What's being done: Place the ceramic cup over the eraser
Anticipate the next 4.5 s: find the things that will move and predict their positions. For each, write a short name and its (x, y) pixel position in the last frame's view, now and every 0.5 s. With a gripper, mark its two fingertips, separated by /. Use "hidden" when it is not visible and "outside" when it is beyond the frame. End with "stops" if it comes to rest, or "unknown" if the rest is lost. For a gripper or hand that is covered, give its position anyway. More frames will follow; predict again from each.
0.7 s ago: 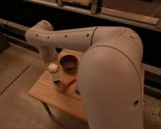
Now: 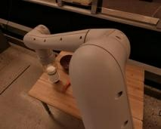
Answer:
white ceramic cup: (53, 74) (53, 75) (53, 76) (54, 77) stops
robot gripper: (47, 73)/(56, 69) (47, 74)/(56, 70) (47, 74)/(57, 71) (47, 75)/(57, 72) (48, 76)/(57, 72) (48, 77)/(58, 73) (48, 77)/(58, 73) (45, 76)/(58, 71) (41, 73)/(58, 67) (39, 71)/(57, 64)

